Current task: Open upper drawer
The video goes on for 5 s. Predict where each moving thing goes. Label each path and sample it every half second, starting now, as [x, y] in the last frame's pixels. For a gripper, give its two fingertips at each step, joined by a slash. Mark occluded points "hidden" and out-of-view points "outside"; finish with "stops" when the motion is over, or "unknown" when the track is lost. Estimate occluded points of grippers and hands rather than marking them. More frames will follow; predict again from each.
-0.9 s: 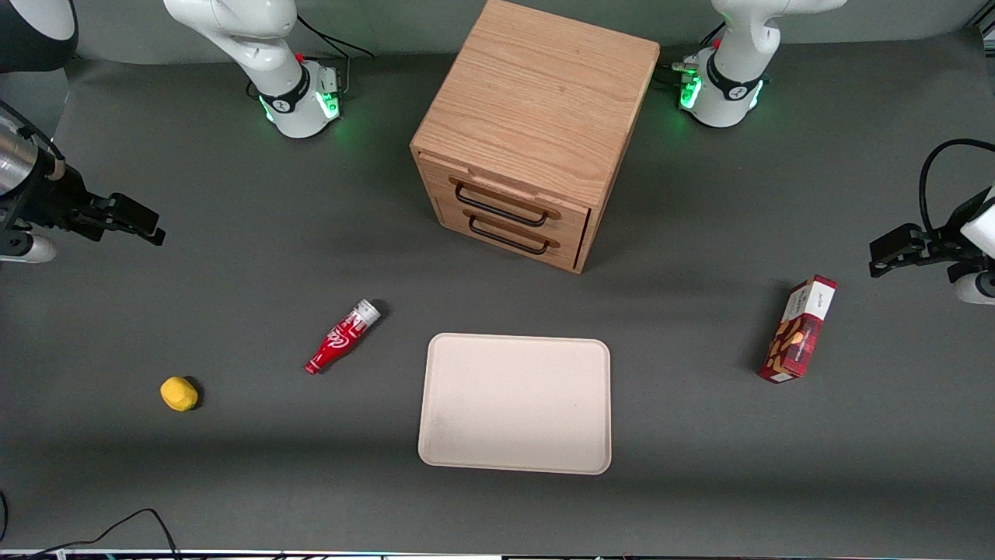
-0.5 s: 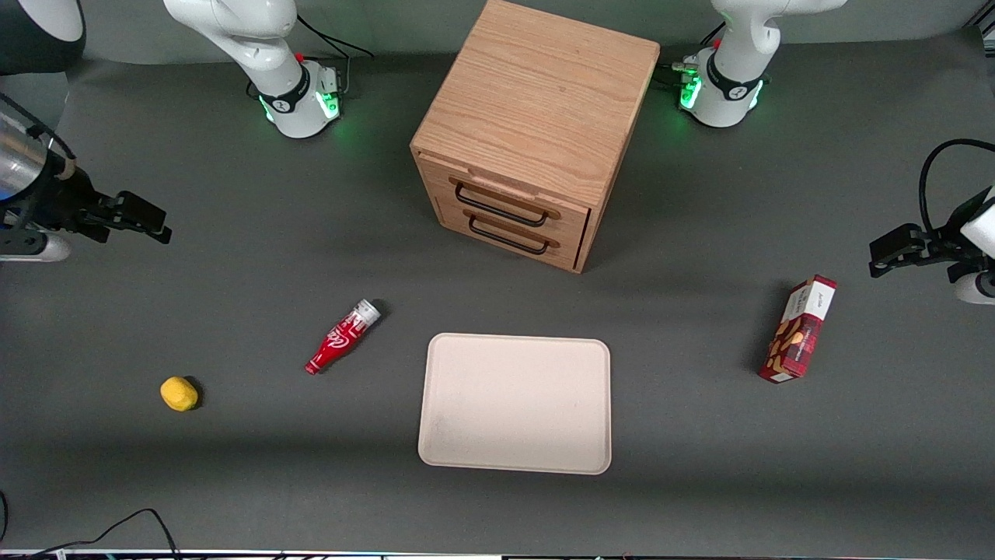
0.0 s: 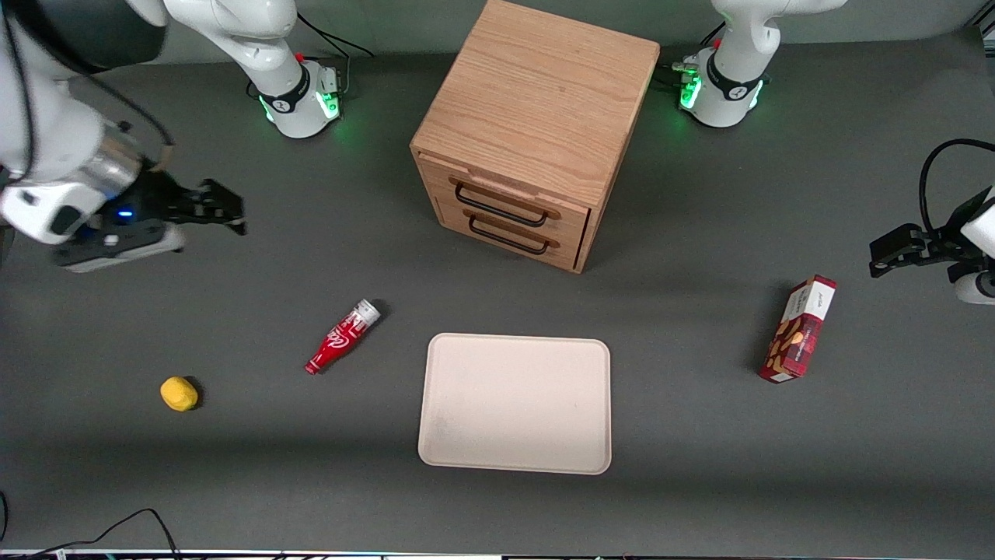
upper wooden drawer with black handle: [527, 148] [527, 148] [527, 148] [527, 148] [527, 148] [526, 149] [525, 152] [519, 165] [509, 187] [500, 207] [490, 229]
gripper: [184, 246]/[243, 231] [348, 230]/[396, 193] [426, 233]/[465, 191] [458, 226]/[492, 184] [465, 242]/[496, 201] [480, 249]/[509, 209] [481, 262]/[509, 222] [474, 275]/[500, 235] [453, 303]/[479, 261] [439, 330]/[465, 287] [427, 353]/[454, 309]

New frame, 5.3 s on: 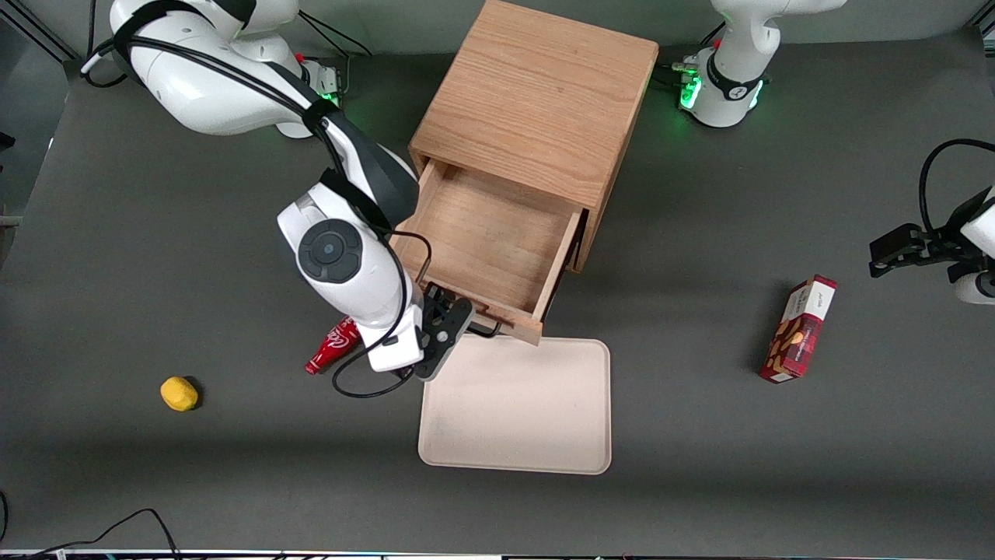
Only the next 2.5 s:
gripper: [418, 366]/[446, 322] [402, 382]/[433, 339] [405, 379]/[436, 335] [381, 373]/[417, 327] [216, 317]/[270, 285] [129, 249]/[188, 238]

